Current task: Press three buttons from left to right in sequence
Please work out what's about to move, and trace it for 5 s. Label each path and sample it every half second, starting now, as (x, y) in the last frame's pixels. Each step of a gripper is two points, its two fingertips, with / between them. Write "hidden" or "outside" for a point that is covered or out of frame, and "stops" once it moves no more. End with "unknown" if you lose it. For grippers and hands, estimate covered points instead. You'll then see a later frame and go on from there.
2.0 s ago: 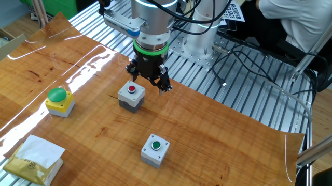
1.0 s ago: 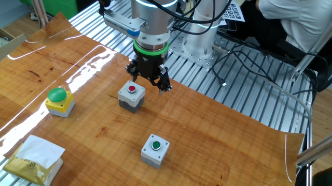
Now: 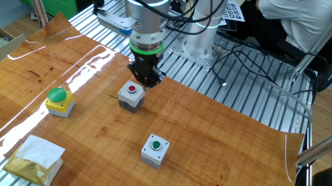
gripper: (147, 89)/(145, 88) (132, 88)/(132, 88) (117, 89)/(117, 89) (100, 91)/(100, 91) (88, 94)/(88, 94) (89, 94)/(89, 94) (89, 94)/(89, 94) (87, 96)/(87, 96) (73, 99)/(73, 99) (58, 99)/(58, 99) (47, 103)/(47, 103)

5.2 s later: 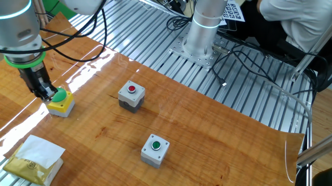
gripper: (47, 102)/(47, 102) (48, 101)/(48, 101) (47, 101)/(47, 101) (44, 96)/(44, 96) (54, 89)/(54, 89) (53, 91)/(53, 91) (55, 92)/(55, 92) stops

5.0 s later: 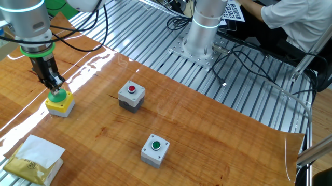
gripper: (56, 94)/(56, 94) (56, 94)/(56, 94) (56, 94)/(56, 94) (58, 94)/(58, 94) (57, 91)/(57, 91) (70, 89)/(70, 89) (93, 86)/(93, 86) (110, 85)/(110, 85) (122, 83)/(122, 83) (128, 84)/(128, 84) (129, 86)/(127, 83)

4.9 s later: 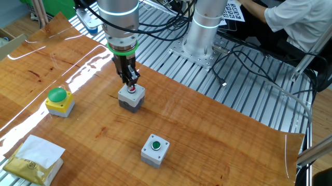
gripper: (129, 86)/(127, 83) (131, 88)/(126, 81) (132, 85)/(127, 78) (131, 87)/(126, 80) (131, 88)/(126, 81) (131, 86)/(125, 79) (131, 83)/(125, 76) (127, 87)/(124, 84) (123, 92)/(123, 92) stops

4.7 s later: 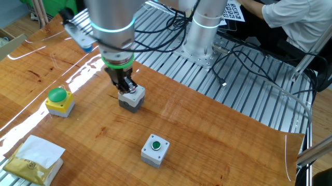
gripper: (123, 91)/(123, 91) (122, 92)/(122, 92) (125, 92)/(125, 92) (141, 98)/(141, 98) (153, 114)/(153, 114) (158, 125)/(158, 125) (159, 134)/(159, 134) (158, 138)/(158, 138) (157, 140)/(157, 139) (158, 142)/(155, 137) (158, 146)/(153, 136)

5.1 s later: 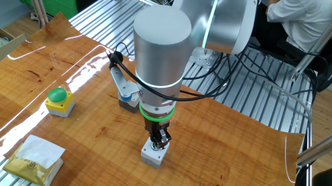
gripper: (159, 146)/(153, 136) (159, 145)/(154, 135) (160, 145)/(154, 135) (157, 140)/(151, 130) (155, 140)/(150, 131) (156, 140)/(151, 132) (155, 140)/(152, 135) (156, 141)/(153, 136) (156, 141)/(153, 136) (157, 143)/(152, 136) (157, 145)/(152, 135)

